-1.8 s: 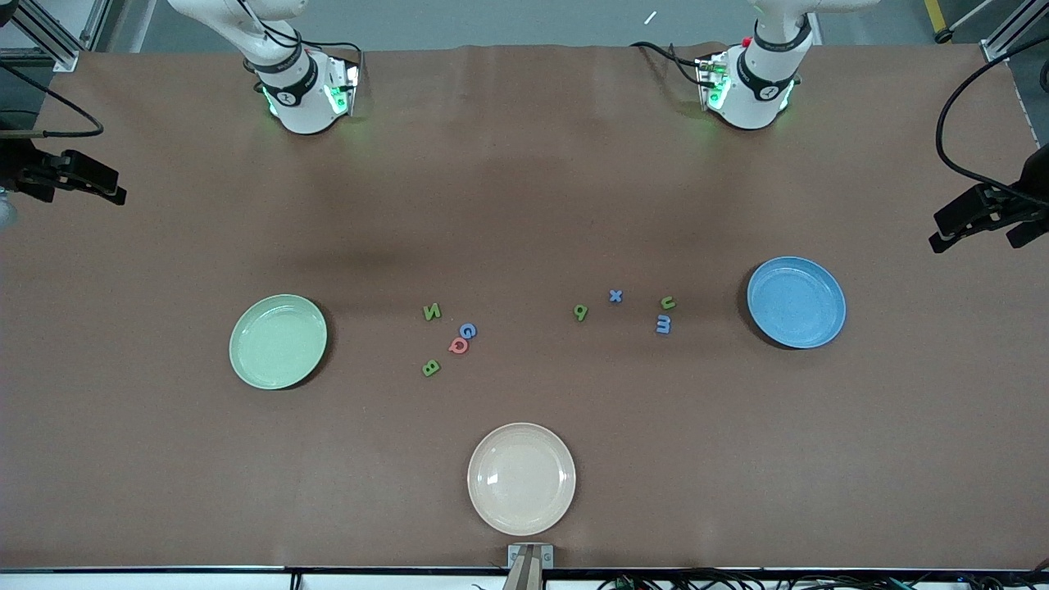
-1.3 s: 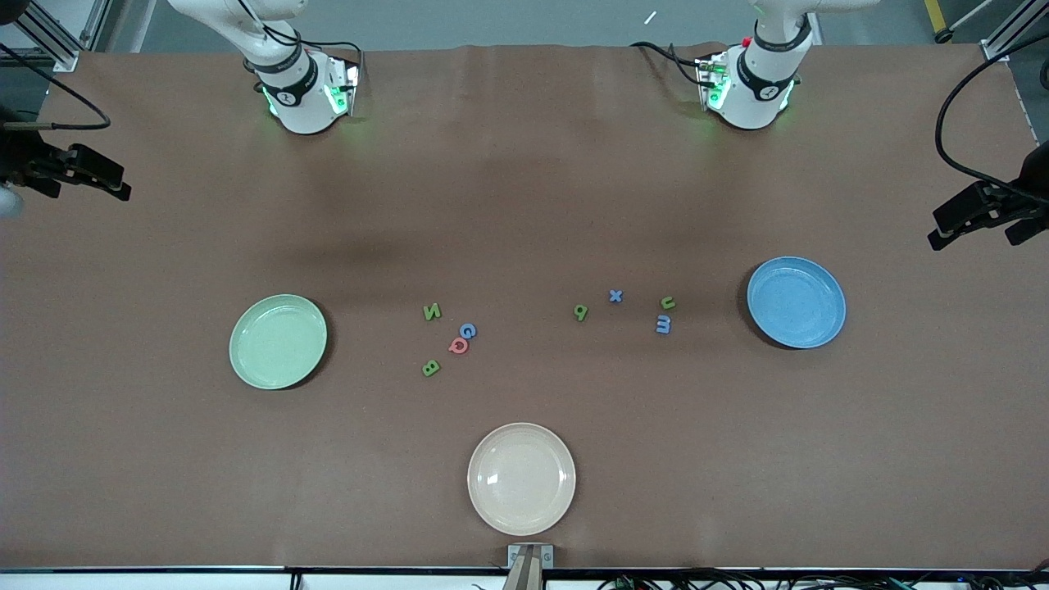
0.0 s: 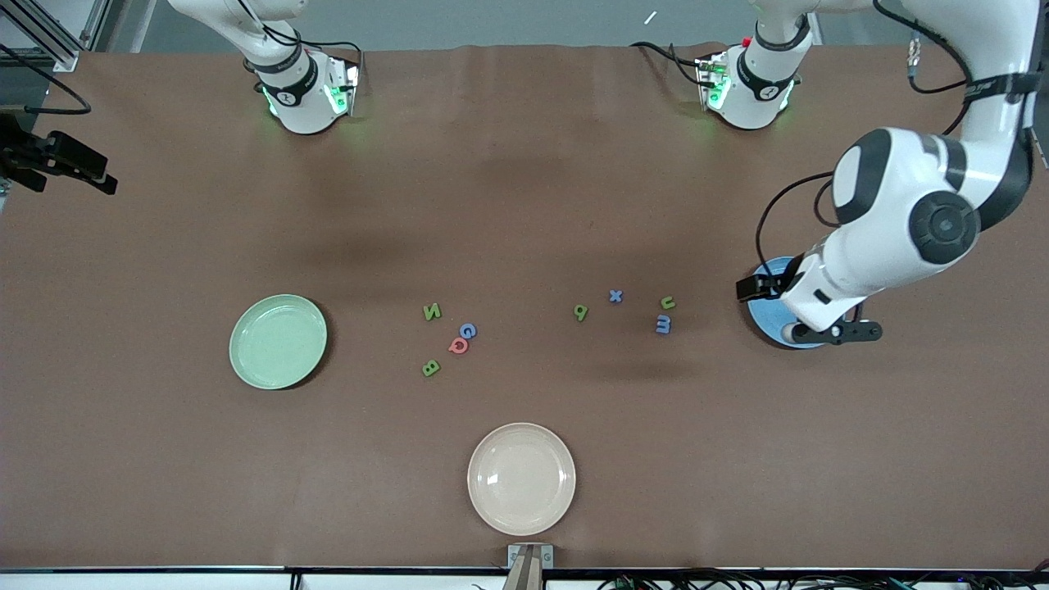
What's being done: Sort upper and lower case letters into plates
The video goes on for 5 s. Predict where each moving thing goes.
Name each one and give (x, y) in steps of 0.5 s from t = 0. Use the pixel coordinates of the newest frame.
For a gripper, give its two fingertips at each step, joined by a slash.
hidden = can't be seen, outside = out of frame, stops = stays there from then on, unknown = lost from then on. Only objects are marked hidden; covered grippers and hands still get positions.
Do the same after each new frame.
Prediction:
robot's left gripper: (743, 298)/(793, 296) (696, 321)/(743, 316) (653, 332)/(696, 329) (652, 334)/(688, 331) (650, 327)/(677, 326) (654, 328)/(666, 328) (690, 334)/(703, 333) (766, 303)/(780, 303) (810, 295)/(823, 298) (810, 305)/(822, 307) (805, 305)/(817, 308)
robot's right gripper: (49, 187)/(113, 189) (52, 186)/(116, 188) (49, 186)/(113, 188) (49, 186)/(113, 188) (72, 214)/(133, 216) (121, 247)/(175, 260) (253, 282)/(290, 311) (353, 319)/(384, 349) (396, 338)/(420, 370) (408, 355)/(428, 386) (419, 358)/(435, 385)

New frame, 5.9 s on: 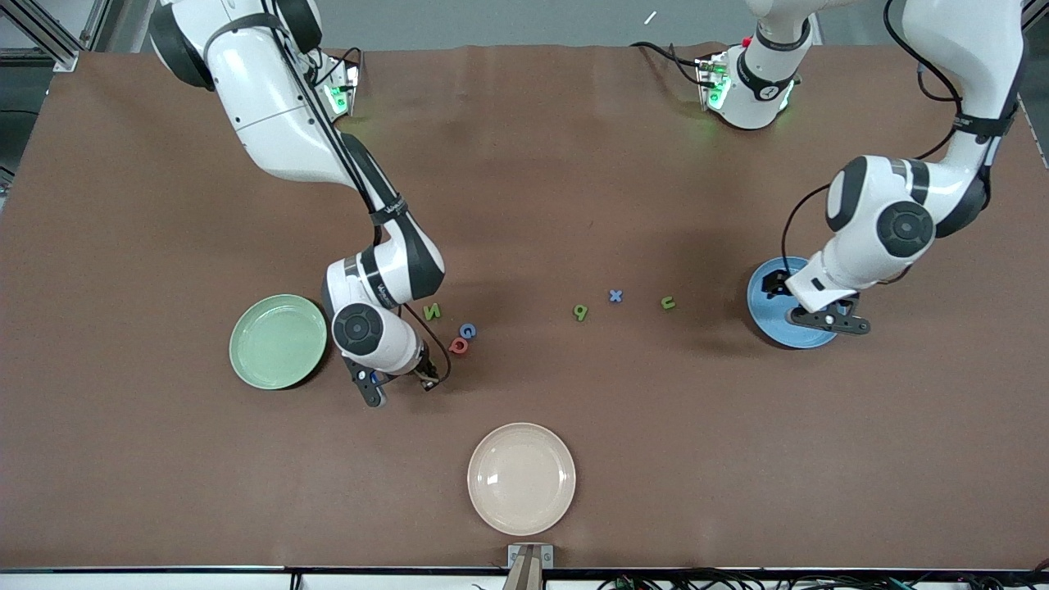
green letter N: (431, 311) (431, 311) (431, 311) (431, 311) (431, 311) (431, 311) (431, 311) (431, 311) (431, 311) (410, 316) (340, 328)
robot's left gripper: (770, 296)/(816, 304) (684, 289)/(729, 288) (653, 304)/(693, 296) (652, 319)/(689, 305) (652, 316)/(683, 304) (648, 309)/(677, 299) (658, 306)/(669, 302) (687, 307)/(699, 303) (767, 293)/(780, 293) (801, 286)/(814, 287) (806, 292)/(818, 295)
robot's right gripper: (426, 359)/(432, 370) (320, 356)/(329, 366) (283, 340)/(293, 347) (293, 329)/(307, 338) (294, 316)/(329, 342) (392, 294)/(421, 326) (407, 295)/(432, 326) (416, 301)/(436, 325) (422, 305)/(436, 323) (415, 310)/(424, 320) (327, 329)/(339, 338)

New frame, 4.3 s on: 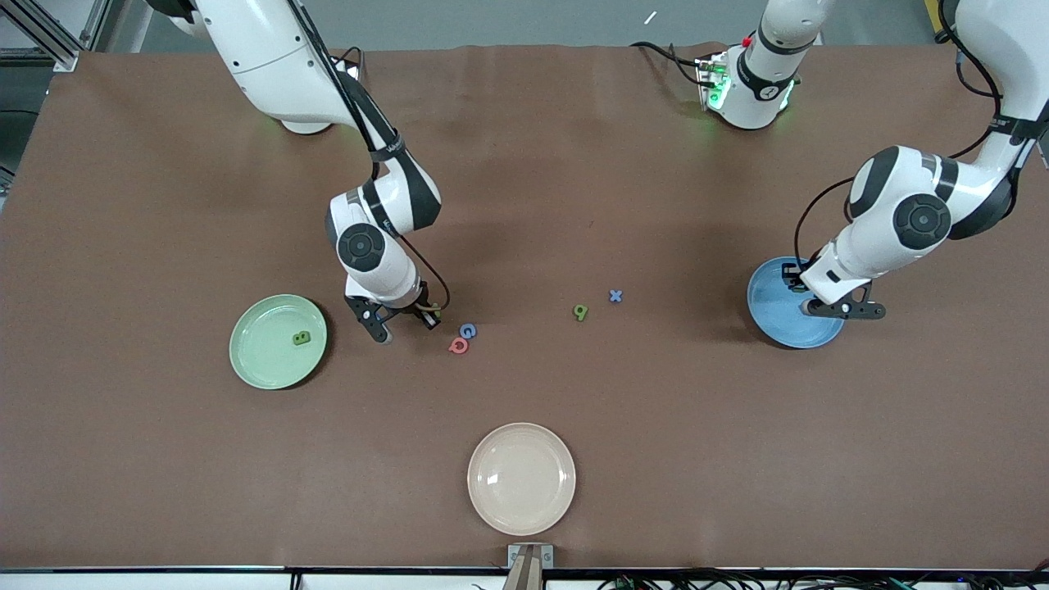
green letter N: (431, 311) (374, 325) (287, 334) (287, 328) stops
robot's left gripper: (791, 286)/(804, 287) (808, 291)/(821, 293) (803, 292)/(815, 295) (802, 292)/(816, 295) (784, 293)/(827, 303) (712, 298)/(758, 299) (635, 289)/(679, 286) (600, 291)/(641, 289) (599, 294)/(634, 293) (603, 295)/(627, 294) (607, 298)/(621, 297)
robot's right gripper: (424, 309)/(433, 319) (368, 321)/(379, 331) (275, 334)/(287, 342) (277, 331)/(288, 337) (278, 324)/(290, 330) (266, 314)/(296, 331) (346, 306)/(377, 334) (409, 319)/(439, 346) (436, 335)/(462, 363) (452, 334)/(475, 358) (459, 341)/(469, 352)

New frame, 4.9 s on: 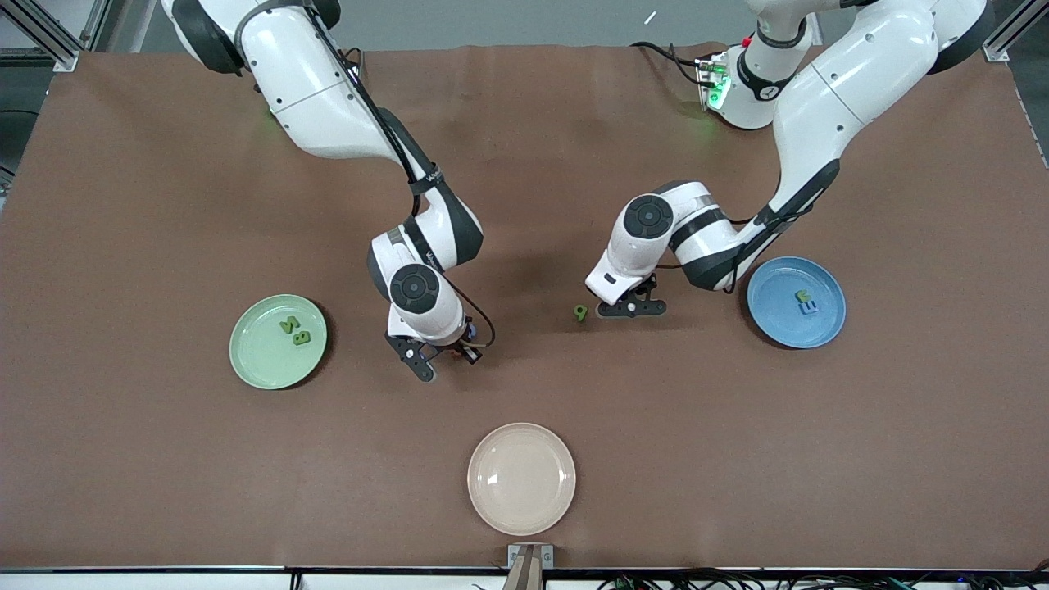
robot's left gripper: (606, 297)/(622, 297) (618, 307)/(630, 306) (678, 295)/(691, 294) (756, 284)/(768, 284) (788, 284)/(801, 286) (786, 282)/(799, 284) (783, 281)/(800, 284) (734, 287)/(778, 295) (623, 296)/(667, 294) (568, 297)/(611, 295) (557, 304)/(593, 304)
robot's right gripper: (459, 341)/(469, 352) (403, 346)/(415, 357) (301, 347)/(315, 355) (266, 348)/(280, 354) (262, 345)/(276, 351) (254, 329)/(291, 347) (358, 305)/(396, 327) (427, 310)/(458, 337) (447, 318)/(475, 345) (453, 322)/(474, 341) (459, 328)/(469, 337)

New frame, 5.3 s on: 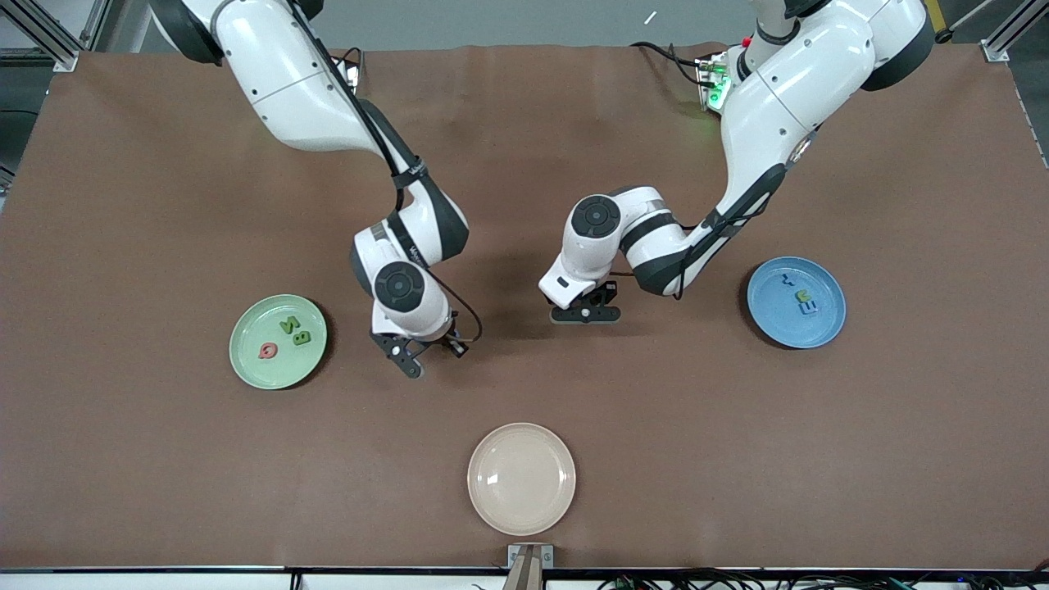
blue letter G: hidden (355, 353) (318, 356) (292, 356) stops
robot's left gripper: (562, 306)/(588, 306) (569, 310)/(589, 310) (573, 311)/(586, 311) (591, 328)/(605, 327) (666, 325)/(680, 324) (749, 316)/(763, 316) (778, 305)/(792, 306) (786, 303)/(800, 304) (784, 303)/(798, 304) (781, 303)/(795, 304) (774, 304)/(796, 307)
robot's right gripper: (445, 333)/(455, 344) (341, 355)/(353, 364) (291, 355)/(305, 361) (282, 357)/(296, 363) (279, 356)/(294, 362) (246, 342)/(288, 354) (165, 291)/(214, 297) (112, 247)/(170, 248) (78, 251)/(139, 253) (60, 254)/(124, 256) (79, 240)/(142, 240)

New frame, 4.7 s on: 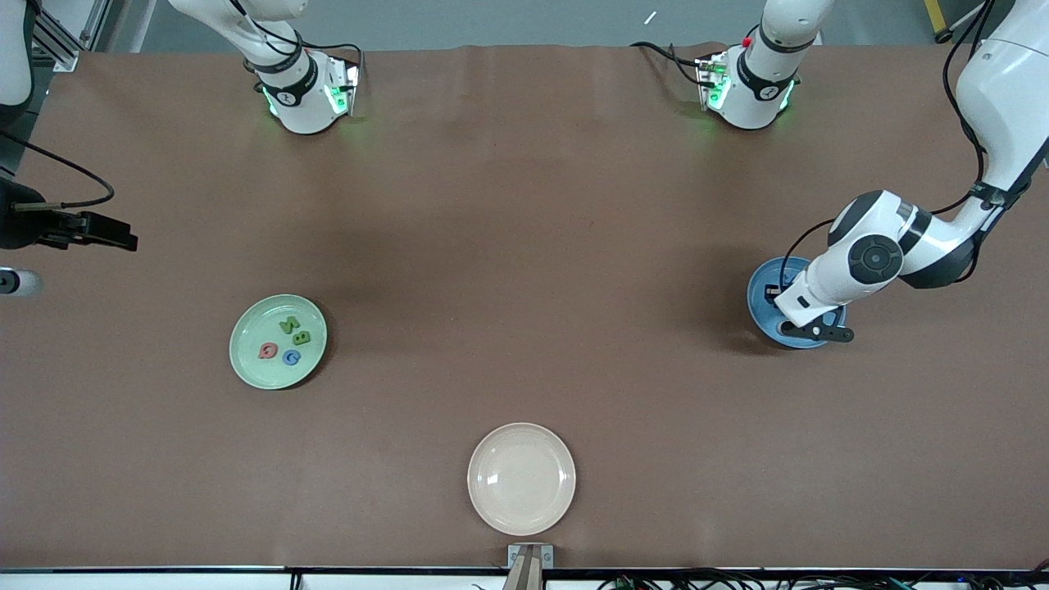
robot's left gripper: (778, 304)/(792, 305) (770, 305)/(806, 309) (767, 309)/(811, 313) (765, 308)/(808, 314) (761, 300)/(804, 307) (741, 298)/(785, 303) (725, 300)/(771, 302) (797, 294)/(850, 293) (875, 231)/(939, 229) (917, 210)/(987, 209) (911, 213)/(982, 212)
robot's right gripper: (72, 243)/(134, 244) (88, 238)/(152, 237) (78, 218)/(143, 217) (68, 200)/(134, 199) (50, 183)/(118, 183) (53, 190)/(120, 189) (61, 193)/(126, 191) stops

